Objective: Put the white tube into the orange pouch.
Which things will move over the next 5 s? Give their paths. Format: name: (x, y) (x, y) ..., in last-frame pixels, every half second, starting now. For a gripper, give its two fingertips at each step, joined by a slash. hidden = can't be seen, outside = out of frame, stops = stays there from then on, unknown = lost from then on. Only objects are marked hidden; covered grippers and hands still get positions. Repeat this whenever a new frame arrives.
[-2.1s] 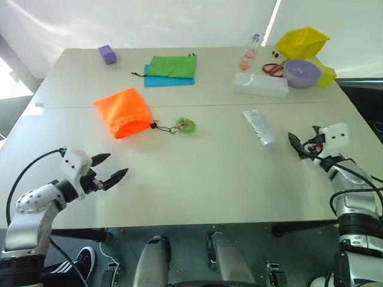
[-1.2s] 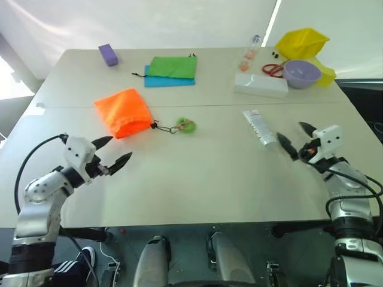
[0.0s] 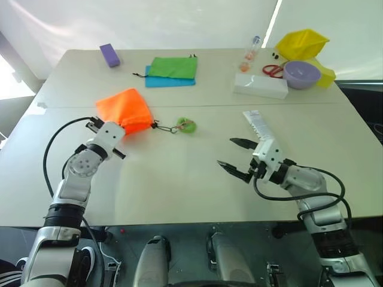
orange drawstring pouch: (124, 112) (125, 113) (125, 115) (124, 116) (126, 116) (129, 118) (130, 120) (125, 123) (121, 124) (118, 126) (115, 128)
white tube: (259, 128) (255, 128) (249, 128) (243, 127) (186, 143) (160, 146) (154, 142) (142, 139) (133, 136) (132, 136) (126, 137)
left gripper: (120, 126)/(126, 132) (120, 129)/(125, 133) (121, 130)/(125, 133) (121, 132)/(124, 134) (127, 130)/(130, 132) (134, 131)/(137, 133) (141, 135)/(144, 137) (142, 139)/(145, 141) (142, 141)/(145, 143) (139, 143)/(142, 145) (137, 146)/(140, 148)
right gripper: (217, 161)/(230, 139) (227, 155)/(240, 137) (237, 150)/(251, 137) (246, 145)/(261, 137) (195, 159)/(207, 147) (167, 159)/(178, 148) (159, 154)/(169, 144) (152, 153)/(161, 143) (146, 152)/(155, 142) (144, 152)/(152, 142) (136, 153)/(142, 143)

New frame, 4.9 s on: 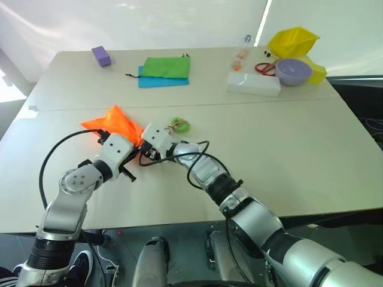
orange drawstring pouch: (116, 127) (113, 128) (113, 128) (114, 129) (116, 129) (123, 134) (139, 143) (157, 154) stops
white tube: (126, 137) (125, 137) (127, 137) (129, 137) (131, 137) (139, 141) (155, 152) (173, 167) (169, 170) stops
green pom-pom keychain: (180, 126) (180, 126) (180, 126) (180, 125) (182, 125) (197, 137) (216, 151) (236, 162) (231, 170) stops
left gripper: (137, 146)/(140, 148) (135, 147)/(138, 149) (132, 148)/(135, 150) (133, 148)/(136, 150) (135, 149)/(138, 151) (143, 155)/(145, 157) (153, 167)/(156, 169) (164, 180)/(168, 182) (153, 173)/(156, 178) (160, 166)/(164, 170) (167, 163)/(171, 167)
right gripper: (138, 151)/(144, 142) (140, 152)/(147, 139) (163, 133)/(174, 125) (168, 133)/(175, 125) (177, 130)/(180, 125) (194, 142)/(197, 138) (213, 155)/(216, 151) (235, 166)/(238, 161) (227, 178)/(232, 160) (196, 191)/(198, 172) (175, 203)/(177, 199)

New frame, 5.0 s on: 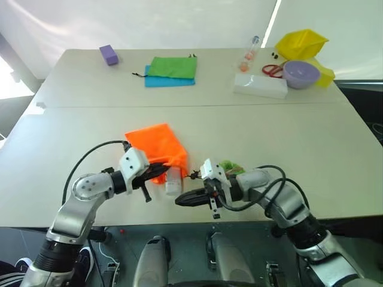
orange drawstring pouch: (157, 152) (157, 152) (157, 149) (149, 150) (148, 151) (144, 149) (145, 149) (146, 149) (146, 149) (146, 150) (148, 153)
white tube: (169, 170) (169, 170) (166, 156) (162, 153) (160, 153) (154, 149) (157, 152) (158, 152) (158, 152) (158, 153) (161, 159)
green pom-pom keychain: (231, 170) (231, 170) (230, 170) (220, 172) (219, 172) (215, 171) (217, 171) (218, 171) (219, 171) (220, 174) (229, 184)
left gripper: (167, 163)/(171, 167) (169, 161)/(172, 166) (162, 175)/(164, 176) (159, 175)/(162, 178) (162, 173)/(165, 175) (161, 175)/(164, 177) (160, 176)/(163, 178) (161, 175)/(164, 177) (162, 175)/(165, 177) (161, 177)/(164, 179) (156, 183)/(159, 186)
right gripper: (175, 203)/(177, 199) (174, 199)/(176, 195) (173, 184)/(175, 181) (181, 170)/(183, 167) (183, 179)/(184, 177) (174, 163)/(177, 159) (190, 149)/(192, 145) (193, 162)/(198, 148) (204, 169)/(209, 153) (209, 177)/(213, 162) (219, 182)/(222, 177)

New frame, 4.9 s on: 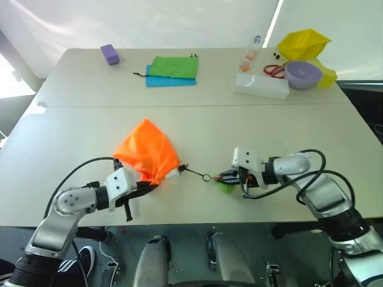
orange drawstring pouch: (147, 152) (153, 157) stops
white tube: (160, 157) (164, 167) stops
green pom-pom keychain: (226, 182) (243, 195) (242, 195) (237, 190) (234, 187) (232, 184) (230, 180) stops
left gripper: (156, 183)/(159, 185) (156, 185)/(159, 188) (156, 186)/(160, 189) (161, 183)/(164, 194) (162, 170)/(166, 185) (171, 155)/(173, 172) (199, 168)/(194, 185) (204, 172)/(198, 188) (191, 151)/(188, 169) (172, 154)/(172, 172) (162, 165)/(165, 183)
right gripper: (216, 179)/(219, 175) (232, 192)/(235, 186) (231, 191)/(234, 185) (230, 194)/(231, 175) (229, 192)/(231, 176) (228, 188)/(231, 179) (226, 185)/(229, 177) (226, 183)/(229, 174) stops

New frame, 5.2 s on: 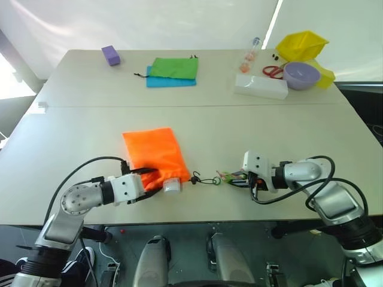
white tube: (166, 168) (167, 168) (167, 167) (170, 170) (172, 172) (172, 172) (169, 168) (165, 162) (162, 161) (163, 164) (164, 164)
green pom-pom keychain: (231, 178) (232, 177) (234, 177) (237, 182) (236, 185) (235, 185) (235, 185) (235, 185) (232, 185) stops
left gripper: (159, 170)/(163, 187) (156, 172)/(160, 184) (153, 175)/(157, 181) (156, 181)/(160, 186) (162, 181)/(166, 186) (163, 179)/(167, 184) (162, 180)/(167, 185) (160, 181)/(166, 187) (157, 183)/(166, 188) stops
right gripper: (228, 182)/(231, 174) (229, 183)/(233, 173) (230, 183)/(235, 172) (234, 186)/(239, 171) (228, 188)/(231, 167) (195, 197)/(197, 183) (183, 198)/(186, 194) (179, 183)/(181, 179) (181, 179)/(183, 176) (196, 178)/(196, 160) (211, 183)/(213, 169)

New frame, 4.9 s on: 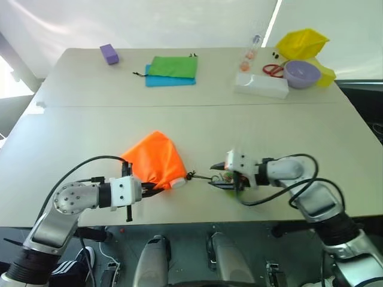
orange drawstring pouch: (153, 162) (153, 162) (154, 163) (155, 167) stops
white tube: (164, 164) (164, 164) (165, 168) (166, 172) (167, 174) stops
green pom-pom keychain: (231, 185) (231, 185) (234, 200) (236, 200) (236, 196) stops
left gripper: (157, 184)/(165, 189) (157, 184)/(165, 189) (158, 186)/(165, 191) (157, 190)/(164, 195) (157, 192)/(164, 198) (156, 194)/(162, 200) (157, 194)/(163, 199) (158, 194)/(164, 199) (159, 193)/(165, 199) (161, 185)/(163, 192) (160, 191)/(162, 198)
right gripper: (208, 182)/(210, 168) (221, 188)/(223, 172) (228, 199)/(228, 193) (226, 197)/(226, 187) (221, 192)/(220, 177) (213, 188)/(213, 170) (192, 197)/(193, 180) (186, 197)/(187, 183) (195, 187)/(196, 175) (207, 181)/(209, 169) (218, 181)/(220, 169)

